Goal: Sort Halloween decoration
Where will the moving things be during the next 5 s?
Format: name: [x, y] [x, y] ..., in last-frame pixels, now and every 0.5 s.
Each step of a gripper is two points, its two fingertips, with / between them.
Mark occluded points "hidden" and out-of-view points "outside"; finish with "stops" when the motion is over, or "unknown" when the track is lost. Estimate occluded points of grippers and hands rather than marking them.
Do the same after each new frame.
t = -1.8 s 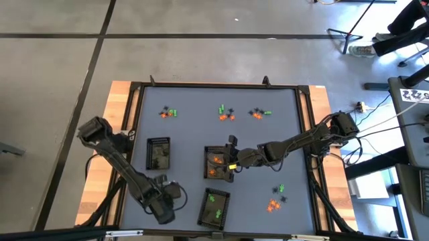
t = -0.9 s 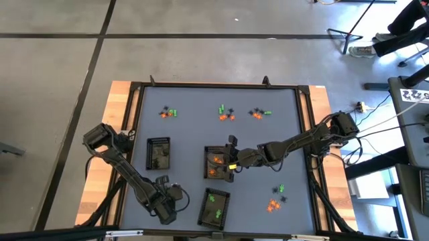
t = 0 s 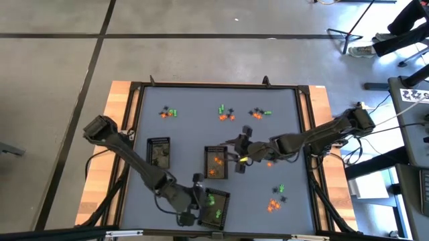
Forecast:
orange toy spider: [232, 117] [232, 117] [232, 117] [232, 117] [232, 117] hidden hidden hidden [216, 155] stops
robot's left gripper: [211, 203]/[211, 204] [214, 200]/[212, 206] [197, 162]/[197, 169] [182, 132]/[184, 139] [181, 127]/[183, 133] stops
robot's right gripper: [224, 152]/[227, 143] [226, 152]/[228, 143] [232, 135]/[236, 127] [236, 115]/[241, 109] [232, 120]/[236, 114] [231, 120]/[236, 114] [234, 114]/[234, 114] [221, 133]/[221, 133] [218, 157]/[218, 152] [239, 129]/[243, 121] [263, 116]/[269, 110]

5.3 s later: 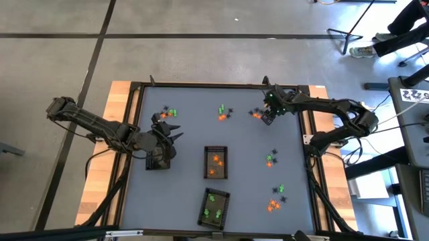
green toy skeleton: hidden [266, 112] [265, 111] [263, 110] hidden hidden [242, 125] [232, 140] [219, 176] [213, 196] [214, 201]
robot's right gripper: [266, 115]/[272, 109] [268, 113]/[270, 112] [268, 113]/[269, 113] [263, 110]/[268, 105] [262, 114]/[264, 111] [264, 113]/[265, 113] [254, 115]/[254, 115] [232, 137]/[232, 137] [218, 178]/[218, 178] [216, 206]/[215, 204] [214, 204]/[212, 196]

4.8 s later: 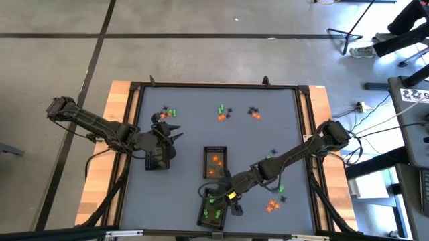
green toy skeleton: [212, 199] [217, 202] [221, 199] [222, 201] [223, 204] hidden hidden hidden [216, 201] stops
robot's right gripper: [214, 205]/[213, 197] [218, 209]/[216, 201] [220, 205]/[218, 197] [223, 210]/[220, 202] [220, 203]/[219, 202] [218, 200]/[216, 196] [219, 216]/[216, 211] [218, 214]/[215, 210] [229, 189]/[229, 184] [262, 186]/[263, 182] [269, 196]/[272, 189]

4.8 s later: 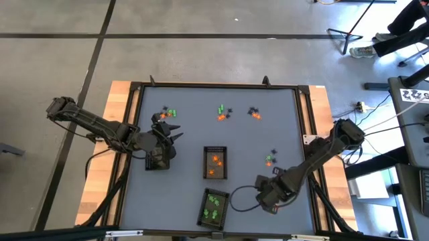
robot's right gripper: [270, 196]/[271, 191] [275, 194]/[278, 186] [274, 188]/[275, 186] [257, 178]/[257, 178] [232, 163]/[232, 163] [216, 148]/[216, 148] [218, 155]/[219, 152] [210, 158]/[210, 151] [209, 161]/[209, 155] [209, 159]/[209, 155] [209, 154]/[209, 153]

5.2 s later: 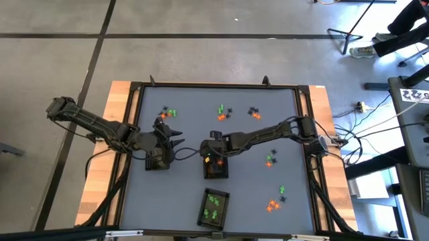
robot's left gripper: [183, 134]/[184, 140] [183, 134]/[184, 140] [183, 135]/[185, 141] [183, 135]/[185, 141] [183, 139]/[185, 145] [184, 141]/[185, 147] [190, 151]/[190, 158] [193, 153]/[193, 159] [194, 155]/[193, 158] [191, 156]/[191, 156] [161, 149]/[161, 149]
robot's right gripper: [208, 154]/[208, 154] [210, 160]/[210, 154] [211, 158]/[211, 156] [210, 155]/[210, 155] [207, 153]/[207, 153] [200, 154]/[200, 154] [197, 159]/[197, 159] [196, 160]/[196, 160] [196, 159]/[196, 159] [196, 159]/[196, 157] [199, 159]/[199, 150]

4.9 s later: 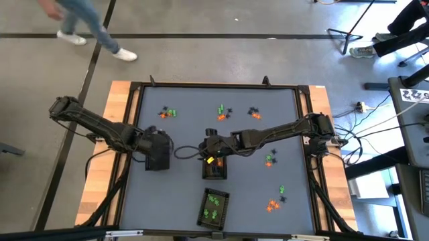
robot's left gripper: [167, 150]/[167, 150] [159, 152]/[159, 153] [168, 149]/[169, 154] [182, 156]/[182, 162] [179, 131]/[180, 137] [162, 111]/[165, 114] [162, 116]/[164, 118] [163, 118]/[165, 120] [163, 119]/[164, 119] [171, 113]/[171, 113] [164, 116]/[167, 119]
robot's right gripper: [198, 159]/[198, 150] [201, 158]/[201, 149] [219, 157]/[219, 148] [254, 151]/[257, 143] [255, 145]/[259, 139] [244, 135]/[248, 128] [241, 134]/[244, 127] stops

